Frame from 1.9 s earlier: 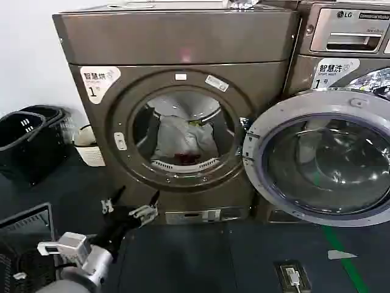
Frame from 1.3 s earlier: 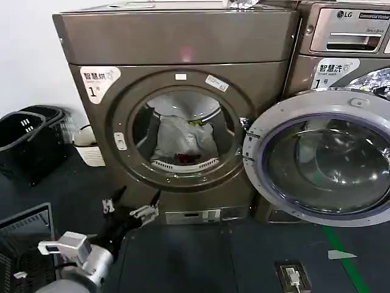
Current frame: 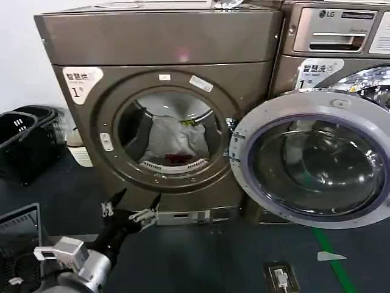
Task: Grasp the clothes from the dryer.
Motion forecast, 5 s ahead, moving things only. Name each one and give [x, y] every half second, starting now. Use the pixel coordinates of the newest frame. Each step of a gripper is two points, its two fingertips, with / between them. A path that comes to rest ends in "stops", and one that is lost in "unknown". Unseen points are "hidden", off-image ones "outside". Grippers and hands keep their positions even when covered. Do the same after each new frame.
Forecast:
gray garment with red print: [175, 142] [169, 141] [162, 141] [160, 140] [158, 143] [158, 149] [158, 155] [157, 162] [157, 170] [157, 178] [158, 184]
black two-finger gripper: [126, 188]/[160, 193] [127, 189]/[161, 193] [127, 189]/[161, 193] [126, 189]/[160, 193] [124, 187]/[158, 193] [121, 186]/[156, 189] [121, 185]/[155, 190] [121, 185]/[155, 190] [122, 186]/[156, 190] [122, 186]/[157, 190] [128, 181]/[161, 184]

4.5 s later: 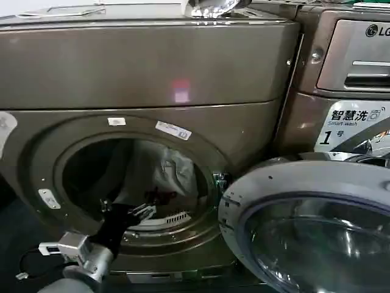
gray garment with red print: [157, 178] [158, 184] [158, 190] [158, 195] stops
black two-finger gripper: [122, 186]/[157, 190] [128, 181]/[161, 184] [133, 175]/[165, 178] [138, 169]/[168, 171] [140, 161]/[167, 162] [152, 165]/[174, 169] [163, 178]/[181, 176] [163, 192]/[177, 185] [163, 200]/[176, 189] [164, 207]/[174, 193] [165, 208]/[174, 194]

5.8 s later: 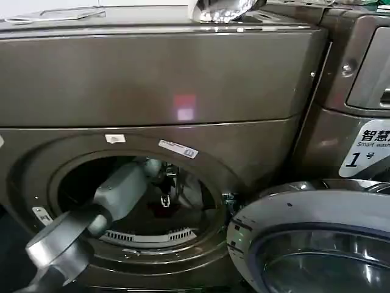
gray garment with red print: [163, 196] [166, 196] [169, 196] [172, 197] [173, 197] [175, 199] [174, 195] [172, 191] [170, 188] stops
black two-finger gripper: [166, 209]/[173, 195] [170, 203]/[176, 194] [175, 198]/[179, 193] [178, 194]/[181, 191] [181, 189]/[184, 187] [184, 184]/[187, 182] [177, 176]/[180, 175] [170, 170]/[173, 170] [163, 166]/[166, 166] [161, 165]/[164, 165] [160, 164]/[163, 164]

